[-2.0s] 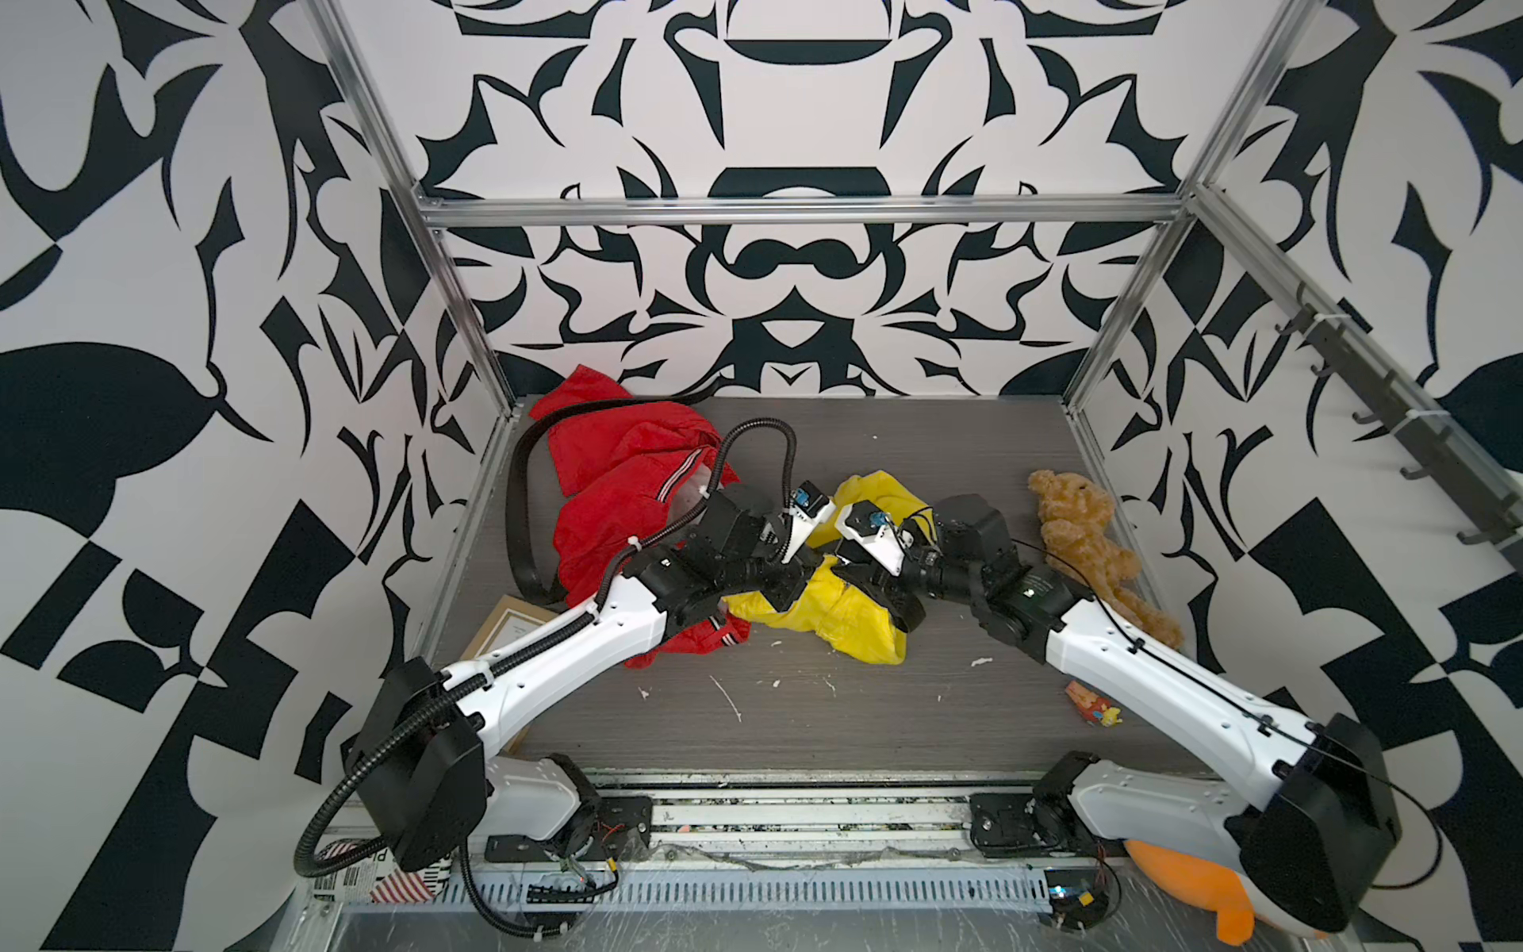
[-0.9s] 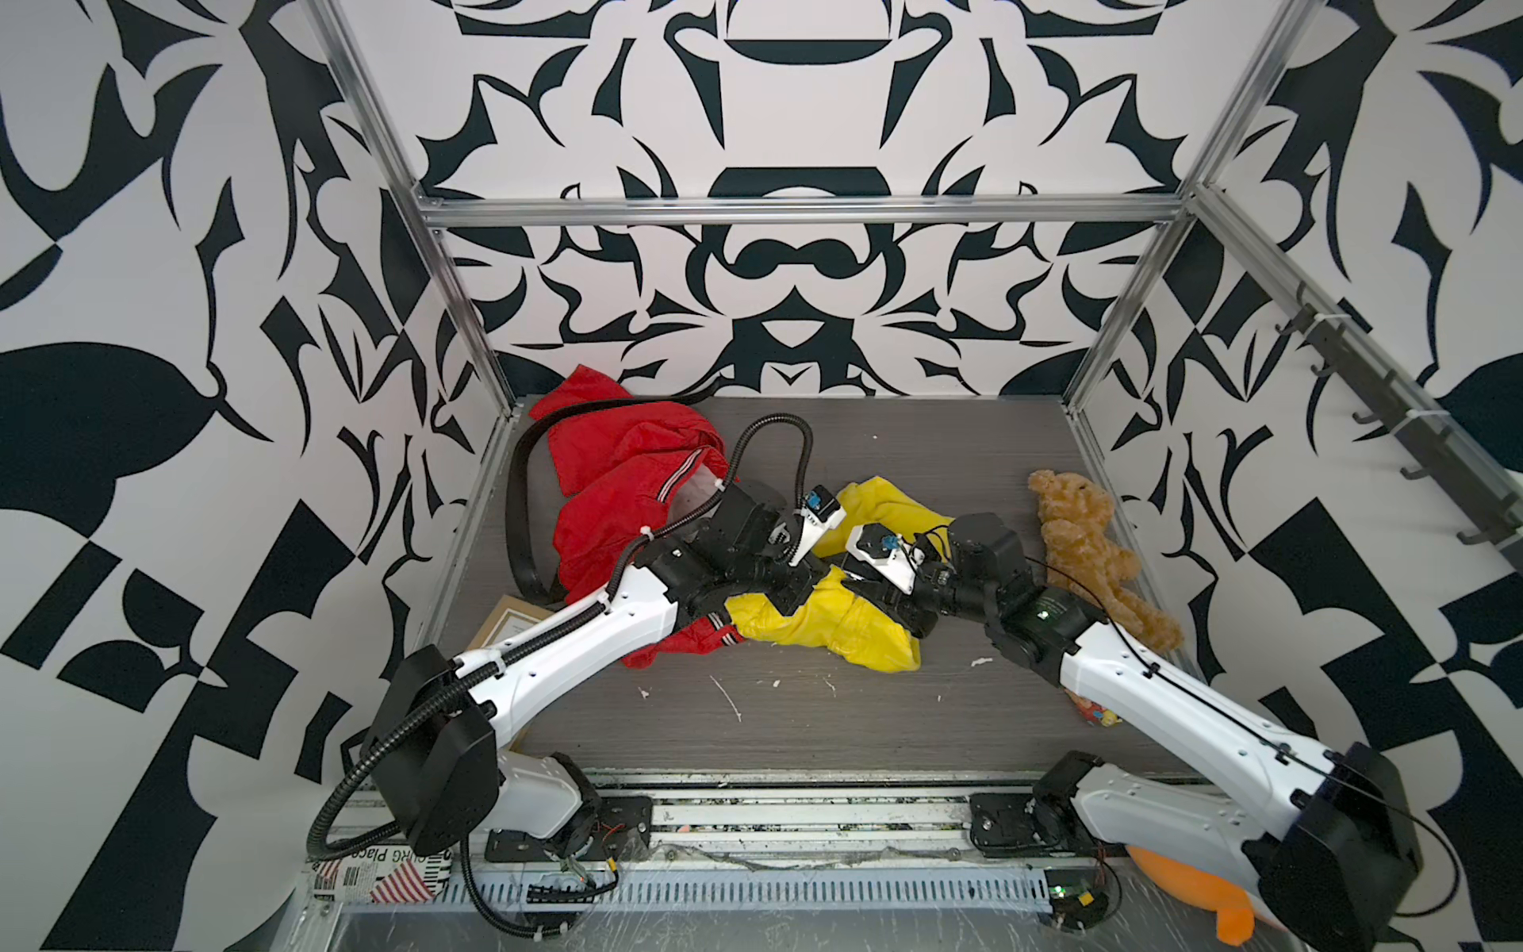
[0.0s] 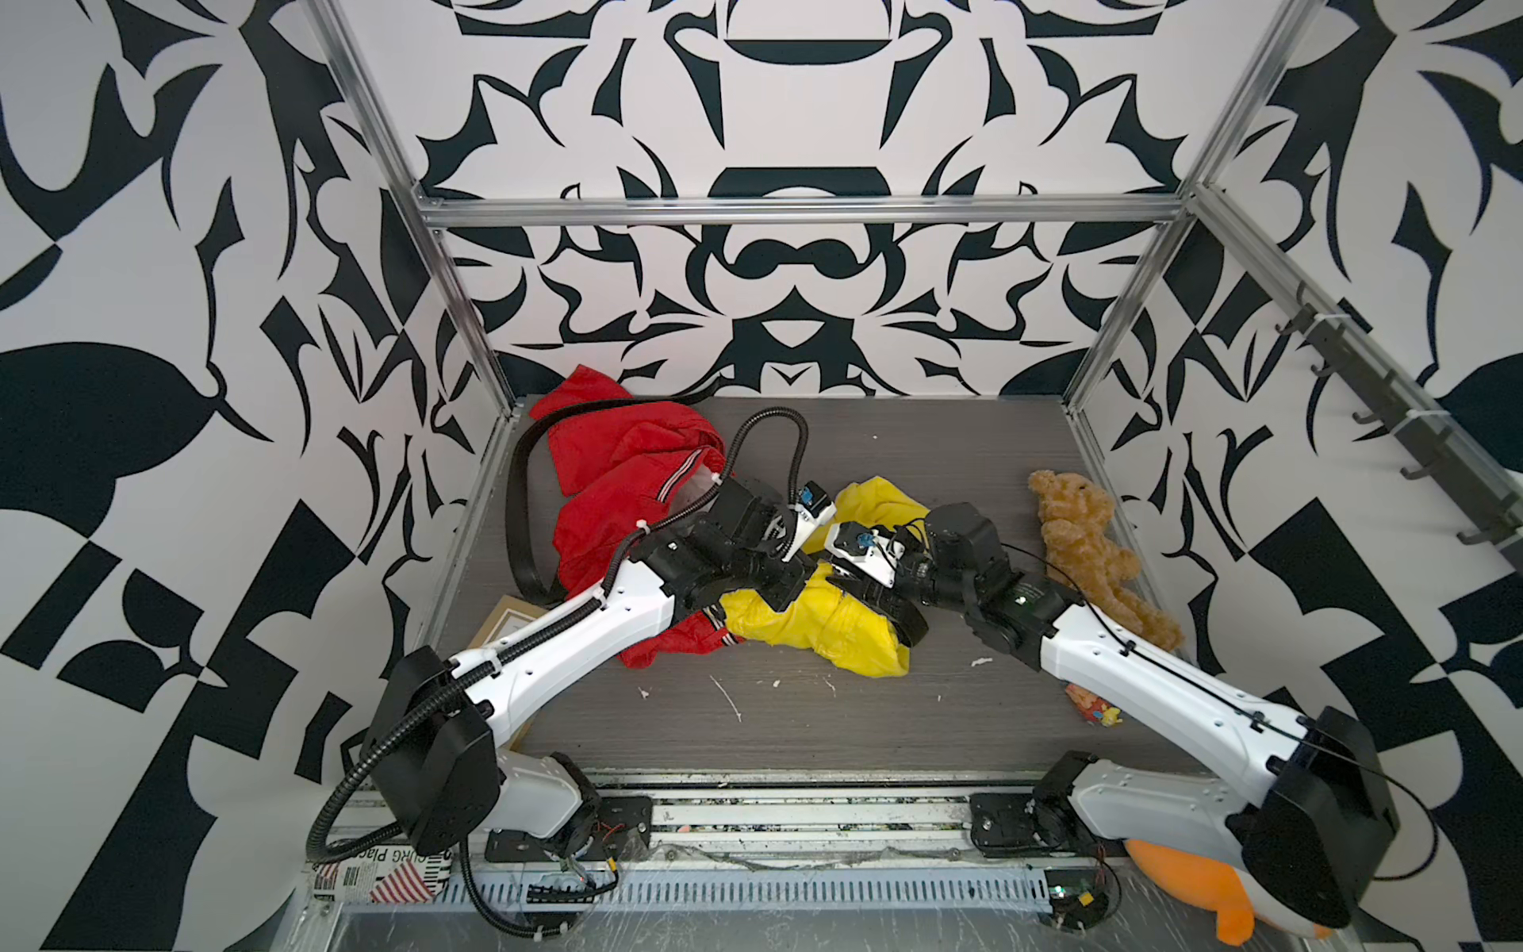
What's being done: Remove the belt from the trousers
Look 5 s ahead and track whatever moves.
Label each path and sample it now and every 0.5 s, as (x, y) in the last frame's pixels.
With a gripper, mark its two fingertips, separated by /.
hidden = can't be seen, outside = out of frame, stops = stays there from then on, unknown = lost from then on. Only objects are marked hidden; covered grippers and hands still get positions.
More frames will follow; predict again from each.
yellow trousers: (842, 581) (845, 581) (847, 583) (833, 588) (838, 588) (839, 590) (830, 589) (815, 593) stops
black belt: (871, 588) (871, 583) (876, 583) (852, 557) (850, 548) (862, 554) (847, 543) (814, 539) (802, 545) stops
left gripper: (821, 557)/(811, 571) (821, 557)/(811, 571) (835, 555)/(826, 569) (792, 545)/(783, 564) (814, 559)/(805, 575) (845, 545)/(836, 563) (803, 531)/(795, 553) (749, 523)/(744, 555) (744, 519)/(738, 548) stops
right gripper: (828, 566)/(833, 581) (828, 562)/(833, 576) (842, 559)/(845, 574) (859, 559)/(861, 574) (866, 553)/(868, 567) (863, 553)/(866, 568) (861, 549)/(864, 563) (852, 552)/(859, 566) (813, 576)/(823, 589) (782, 589)/(793, 601) (778, 559)/(785, 574)

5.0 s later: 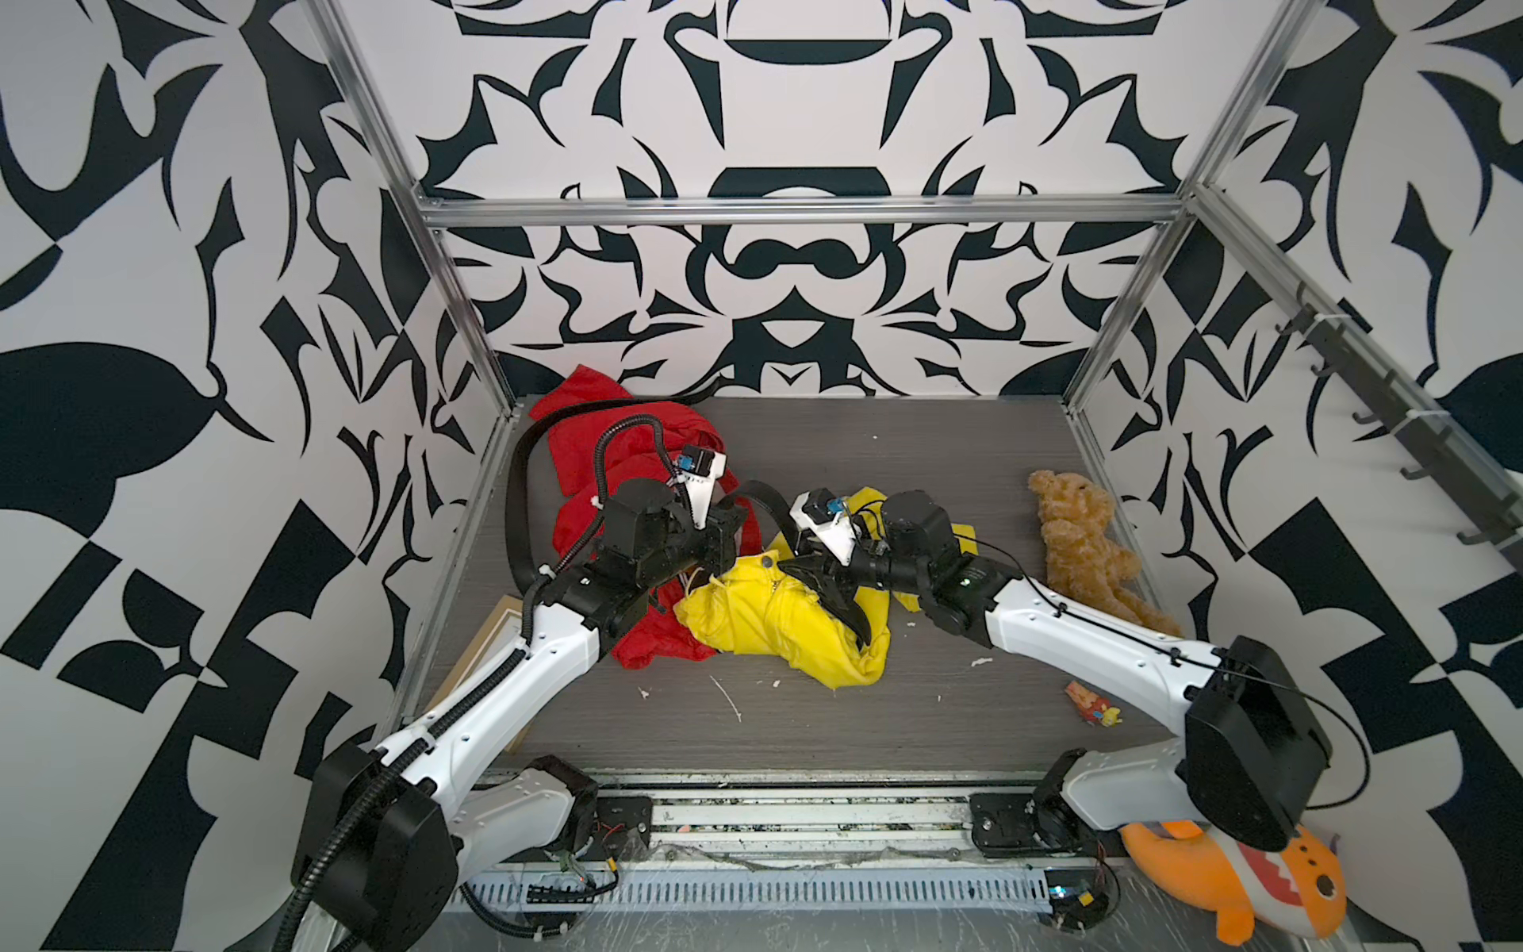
yellow trousers: (807, 595) (814, 596) (821, 597) (828, 597) (828, 597) (827, 593) (826, 589) (838, 587) (862, 586) (877, 589) (891, 590)
black belt: (795, 550) (809, 545) (823, 540) (840, 550) (842, 550) (796, 527) (753, 518) (763, 513) (829, 513) (855, 530) (858, 529)
left gripper: (742, 516)/(735, 543) (766, 528)/(758, 552) (790, 540)/(781, 562) (818, 545)/(808, 564) (814, 545)/(804, 564) (737, 532)/(730, 552) (672, 515)/(668, 536) (704, 501)/(701, 524) (810, 516)/(802, 539) (869, 578)/(857, 597) (895, 595)/(881, 612)
right gripper: (778, 559)/(785, 574) (803, 558)/(809, 571) (828, 557)/(833, 569) (829, 559)/(834, 571) (835, 557)/(840, 569) (841, 546)/(846, 559) (855, 551)/(860, 566) (872, 540)/(878, 555) (895, 518)/(903, 532) (902, 507)/(909, 521) (905, 489)/(912, 504)

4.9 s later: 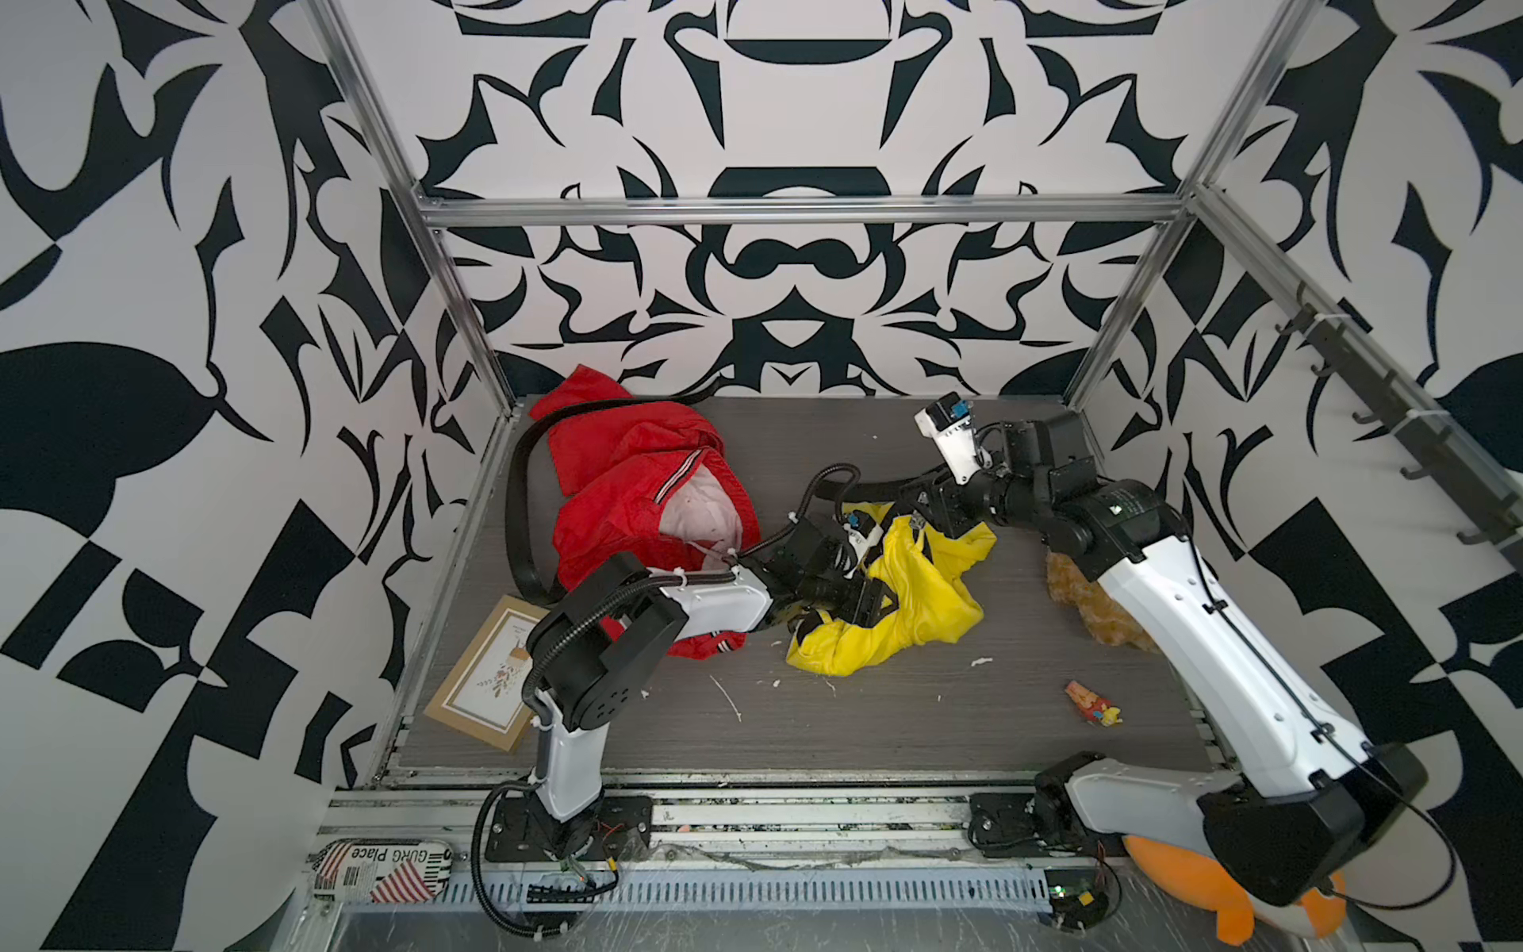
black belt: (859, 528) (852, 531) (859, 531) (878, 539) (892, 544) (891, 547) (887, 550) (883, 552) (867, 548) (852, 545) (842, 533)
left gripper: (899, 597)/(885, 614) (876, 583)/(861, 602) (909, 571)/(895, 590) (927, 568)/(913, 588) (902, 600)/(886, 624) (905, 597)/(889, 620) (916, 585)/(900, 606) (926, 574)/(911, 593) (898, 561)/(885, 579) (871, 548)/(858, 565) (831, 522)/(819, 539)
right gripper: (907, 490)/(914, 505) (897, 486)/(904, 500) (897, 481)/(904, 497) (913, 491)/(920, 507) (928, 512)/(935, 527) (936, 525)/(942, 539) (943, 535)/(948, 549) (949, 545)/(954, 559) (936, 546)/(941, 560) stops

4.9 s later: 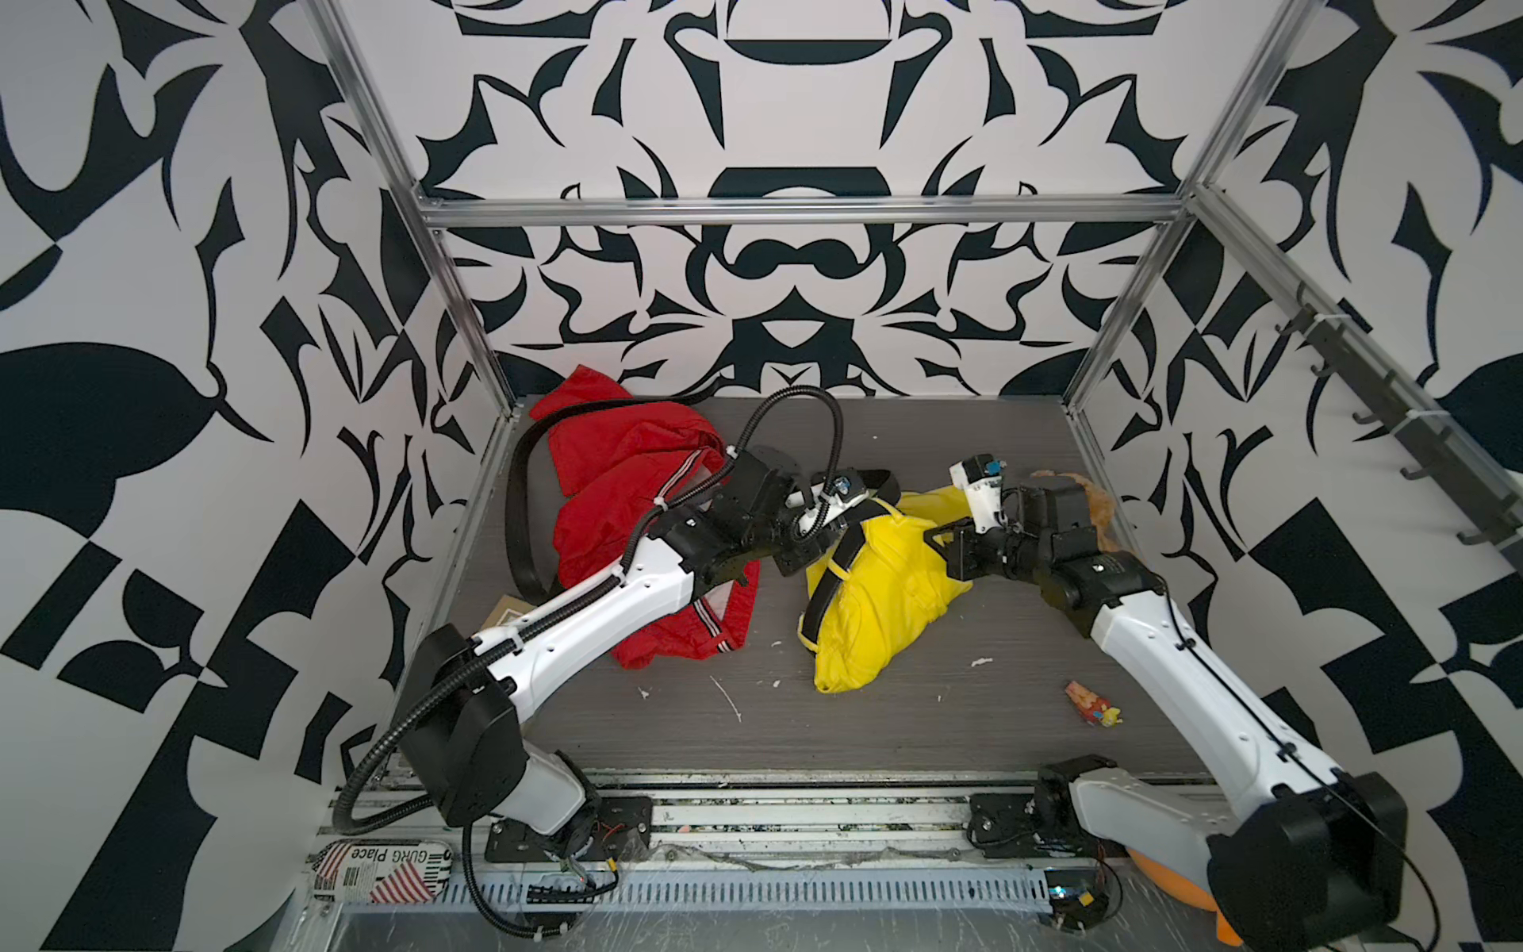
yellow trousers: (888, 583) (913, 575) (923, 578) (923, 585) (923, 591) (902, 574) (926, 521) (921, 588) (923, 605) stops
black belt: (840, 538) (852, 516) (846, 521) (841, 530) (840, 531) (816, 507) (795, 471) (792, 497) (783, 505) stops
left gripper: (842, 526)/(830, 543) (785, 504)/(773, 522) (753, 516)/(742, 534) (748, 558)/(736, 575) (749, 574)/(739, 591) (731, 514)/(721, 531) (707, 481)/(697, 497) (702, 550)/(693, 569) (685, 574)/(676, 593) stops
right gripper: (923, 533)/(930, 547) (947, 565)/(954, 581) (933, 612)/(942, 629) (909, 563)/(916, 579) (906, 540)/(915, 555) (902, 519)/(911, 533) (968, 514)/(978, 540) (923, 626)/(933, 643) (897, 566)/(904, 585) (895, 594)/(902, 615) (876, 555)/(883, 574)

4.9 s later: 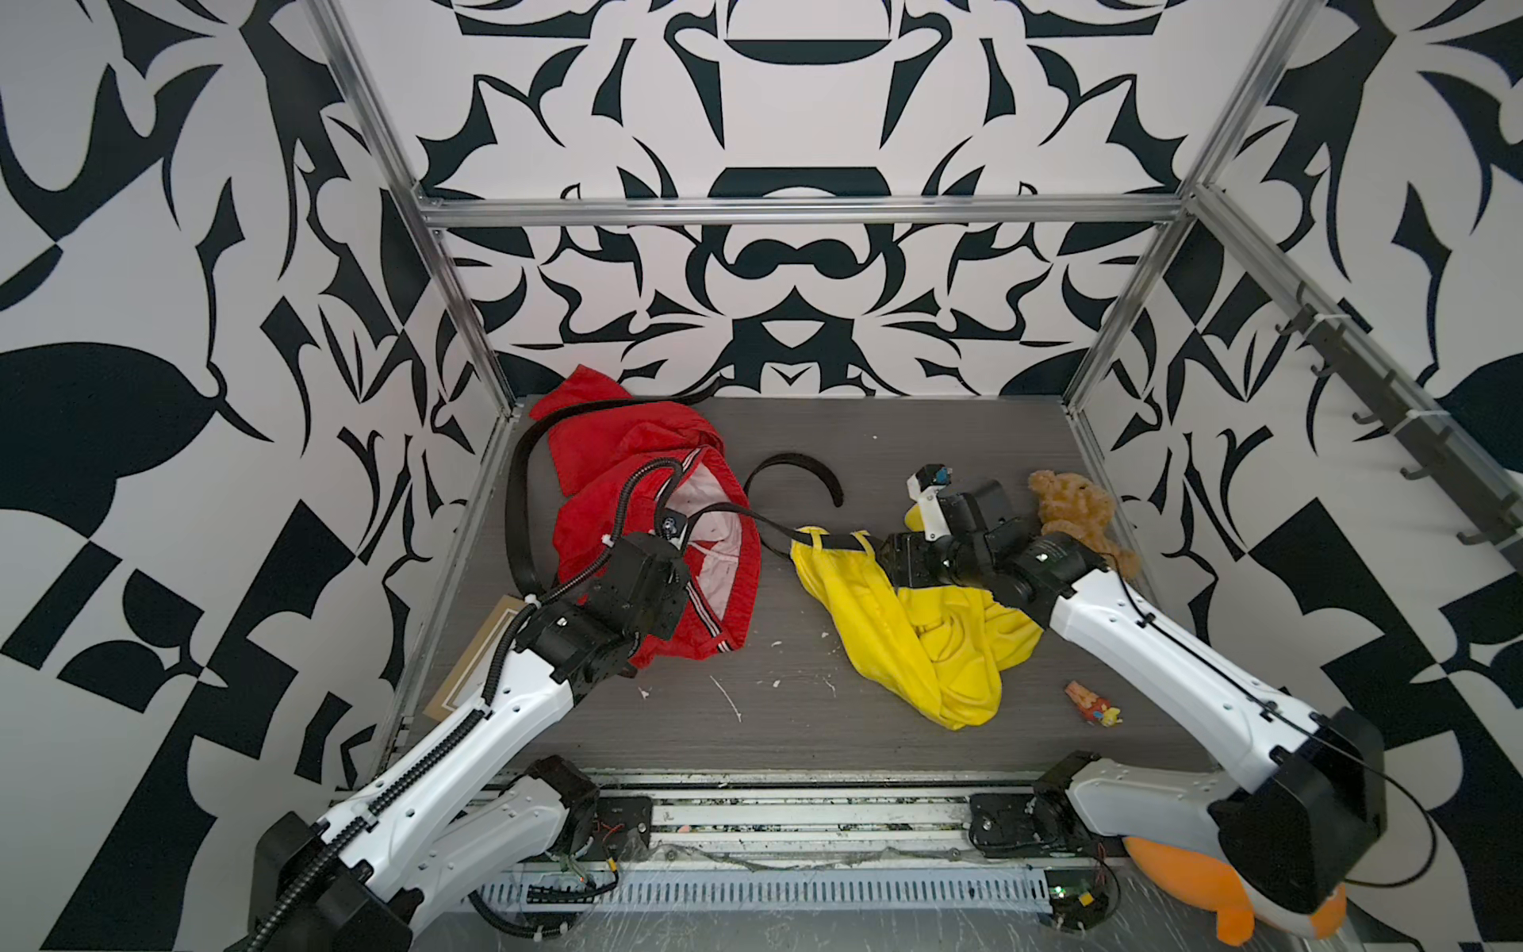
yellow trousers: (926, 614) (928, 614) (938, 559) (942, 564) (947, 569) (945, 574) (944, 572) (942, 571) (950, 564) stops
black belt: (773, 512) (773, 512) (781, 462) (777, 481) (773, 500) (790, 528) (802, 519) (814, 509) (789, 478) (767, 458) (769, 457)
left gripper: (688, 574)/(678, 593) (688, 574)/(678, 593) (697, 512)/(688, 531) (682, 527)/(673, 547) (666, 543)/(659, 564) (742, 583)/(733, 605) (801, 553)/(791, 574) (859, 524)/(850, 543) (743, 489)/(735, 510) (658, 468)/(652, 489) (666, 479)/(660, 500)
right gripper: (878, 550)/(885, 569) (869, 576)/(876, 595) (923, 476)/(928, 495) (947, 490)/(953, 513) (971, 505)/(978, 531) (945, 505)/(957, 531) (944, 505)/(955, 532) (942, 505)/(954, 533) (977, 487)/(986, 512) (1003, 477)/(1010, 501) (1003, 481)/(1011, 506)

